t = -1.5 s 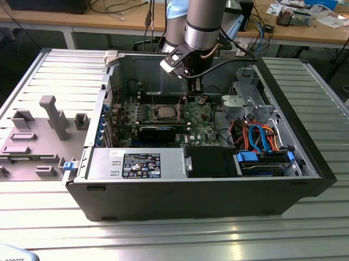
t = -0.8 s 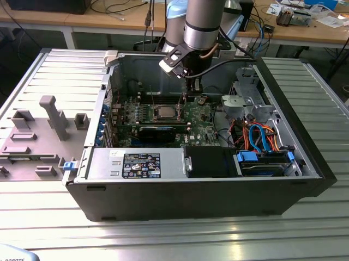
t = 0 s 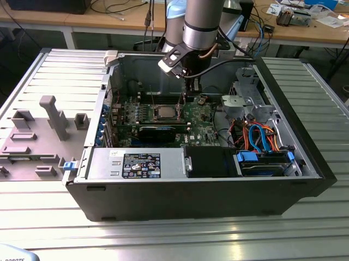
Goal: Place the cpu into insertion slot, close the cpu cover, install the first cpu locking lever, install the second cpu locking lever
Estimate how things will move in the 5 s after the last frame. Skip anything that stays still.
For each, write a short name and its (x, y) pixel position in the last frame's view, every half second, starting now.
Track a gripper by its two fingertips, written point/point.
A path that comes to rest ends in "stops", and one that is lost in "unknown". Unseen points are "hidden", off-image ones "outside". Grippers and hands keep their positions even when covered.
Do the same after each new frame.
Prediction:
metal CPU socket cover: (181, 105) (180, 105) (180, 105) (175, 107) (167, 112) stops
gripper: (189, 101)/(189, 101) (188, 101)/(188, 101) (188, 101)/(188, 101) (186, 101)/(186, 101) (185, 101)/(185, 101) (185, 101)/(185, 101) (184, 101)/(184, 101) (180, 103)/(180, 103) (176, 103)/(176, 103) stops

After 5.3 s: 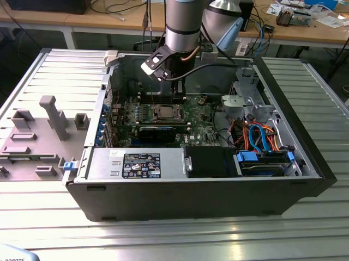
gripper: (175, 103)/(175, 103) (175, 103)/(174, 103) (172, 103)/(172, 103) (171, 103)/(171, 103) (171, 104)/(171, 103) (171, 104)/(171, 103) (169, 104)/(169, 103) (169, 104)/(169, 103) (168, 104)/(168, 104) (164, 105)/(164, 105) (162, 107)/(162, 107)

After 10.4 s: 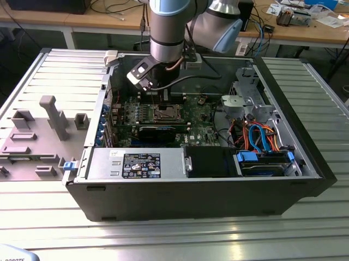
gripper: (164, 110)/(164, 110) (167, 110)/(167, 110) (167, 110)/(167, 110) (167, 110)/(167, 110) (167, 109)/(167, 109) (167, 108)/(167, 108) (167, 107)/(167, 107) (168, 103)/(168, 103) (168, 98)/(168, 98) stops

